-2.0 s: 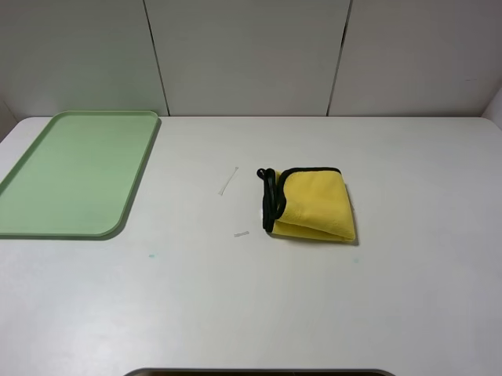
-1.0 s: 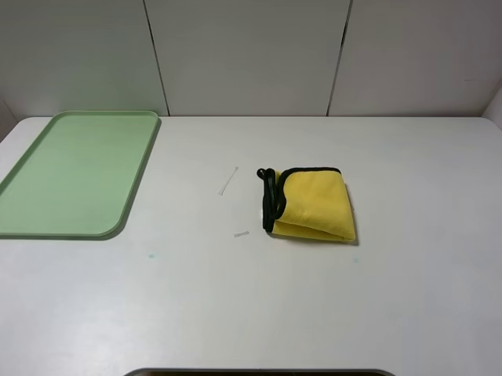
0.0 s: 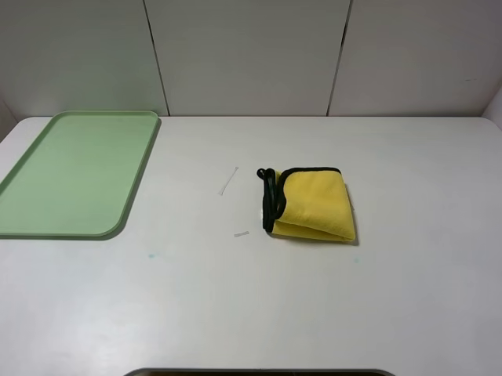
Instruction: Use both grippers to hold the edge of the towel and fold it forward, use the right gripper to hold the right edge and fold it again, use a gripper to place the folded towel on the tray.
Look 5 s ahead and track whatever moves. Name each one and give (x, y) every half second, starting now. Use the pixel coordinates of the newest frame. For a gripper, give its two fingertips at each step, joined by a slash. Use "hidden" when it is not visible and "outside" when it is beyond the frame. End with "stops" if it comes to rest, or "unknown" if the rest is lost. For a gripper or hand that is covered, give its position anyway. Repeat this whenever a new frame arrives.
left gripper: outside (72, 182)/(17, 219) (165, 192)/(104, 214) (238, 181)/(179, 184) (273, 179)/(217, 176) (290, 192)/(235, 186) (297, 195)/(243, 189) (304, 199)/(252, 193) (307, 203)/(262, 197) (289, 207)/(280, 206) (287, 208)/(280, 208)

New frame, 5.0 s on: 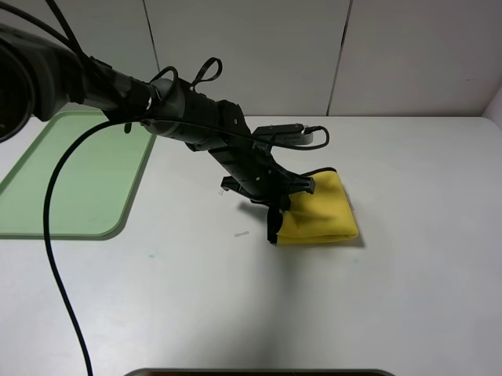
yellow towel with black trim: (312, 209) (283, 206) (234, 191) (168, 173) (111, 164) (83, 165) (75, 171) stops
left gripper: (287, 208)/(280, 208) (262, 200)/(255, 198) (220, 177)/(213, 175) (155, 158)/(148, 157) (97, 153)/(90, 151) (68, 154)/(61, 152) (76, 156)/(42, 149) (85, 160)/(31, 149) (82, 161)/(24, 150) (74, 149)/(11, 134) (50, 148)/(1, 138)

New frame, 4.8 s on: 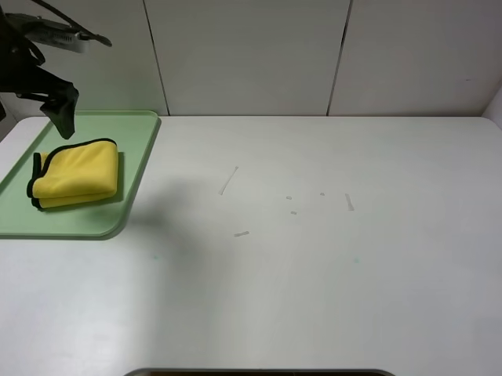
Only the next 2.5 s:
left gripper: (68, 138)/(2, 119) (31, 157)/(0, 157) outside outside outside outside

